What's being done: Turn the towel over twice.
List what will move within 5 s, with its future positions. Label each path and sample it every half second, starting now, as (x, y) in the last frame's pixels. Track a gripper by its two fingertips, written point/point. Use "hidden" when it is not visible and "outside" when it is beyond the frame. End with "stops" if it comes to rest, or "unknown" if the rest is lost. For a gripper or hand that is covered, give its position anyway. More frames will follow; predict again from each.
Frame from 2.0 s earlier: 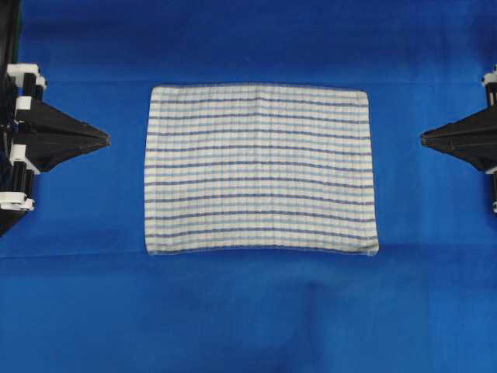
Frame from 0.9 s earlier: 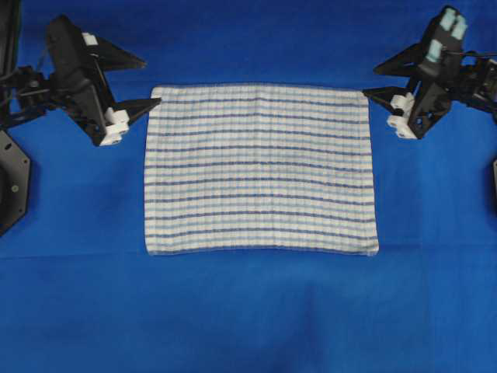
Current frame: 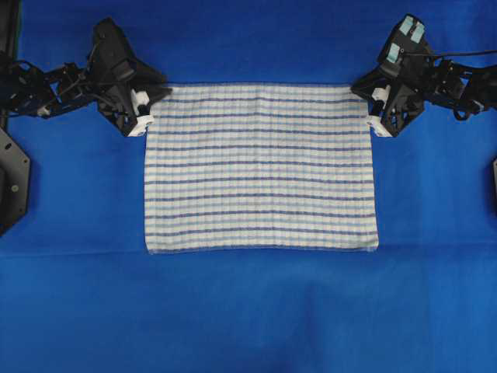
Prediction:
blue-striped white towel: (260, 167) (260, 165) (261, 120) (263, 60) (270, 28) (272, 25) (274, 69) (271, 113) (265, 147) (265, 161) (266, 165)
robot's left gripper: (157, 78)/(164, 91) (158, 82)/(160, 86) (165, 37)/(167, 41) outside outside outside (155, 30)/(156, 35) (157, 133)/(157, 138) (155, 198)/(155, 203) (165, 216)/(165, 221) (169, 208)/(165, 231)
robot's right gripper: (355, 98)/(364, 81) (357, 95)/(364, 83) (364, 58)/(372, 46) outside outside outside (410, 42)/(418, 23) (388, 140)/(391, 123) (374, 223)/(373, 206) (378, 235)/(378, 219) (373, 239)/(373, 219)

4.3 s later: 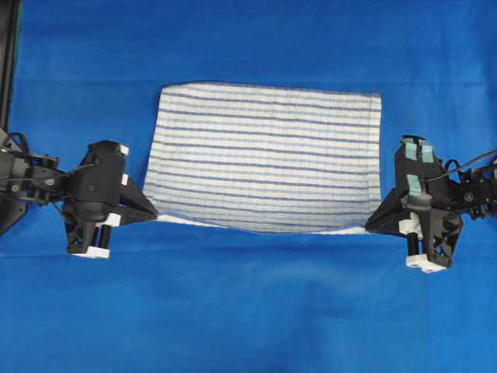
blue-striped white towel: (265, 160) (265, 163) (266, 167) (266, 169) (266, 169) (266, 169) (266, 169) (266, 168) (267, 157) (270, 113) (271, 52)
robot's left gripper: (160, 214)/(159, 219) (168, 217)/(167, 222) (172, 198)/(164, 241) (172, 169)/(168, 214) (168, 142)/(167, 187) (180, 90)/(185, 132) (174, 74)/(185, 109) (173, 87)/(175, 95) (171, 88)/(172, 92) (178, 42)/(180, 46) outside
robot's right gripper: (372, 236)/(371, 219) (377, 236)/(377, 219) (367, 254)/(367, 206) (368, 229)/(367, 178) (372, 191)/(375, 139) (368, 133)/(384, 91) (365, 111)/(384, 75) (364, 108)/(377, 84) (367, 99)/(373, 87) (373, 37)/(381, 25) outside

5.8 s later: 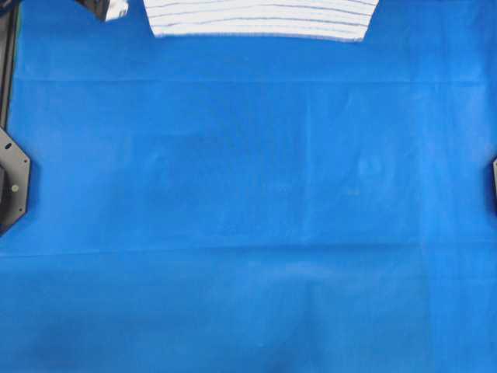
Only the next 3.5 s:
blue-striped white towel: (260, 8) (267, 37) (266, 74) (264, 113) (262, 153) (262, 157) (262, 161) (262, 162)
robot's left gripper: outside (157, 4)/(159, 8) (173, 123)/(173, 127) (171, 198)/(171, 202) (160, 214)/(159, 219) (162, 215)/(160, 220) (169, 201)/(159, 240) (171, 171)/(164, 216)
robot's right gripper: outside (400, 7)/outside (386, 132)/(391, 117) (379, 202)/(383, 186) (369, 224)/(372, 209) (363, 232)/(366, 216) (350, 251)/(357, 205) (357, 194)/(367, 142)

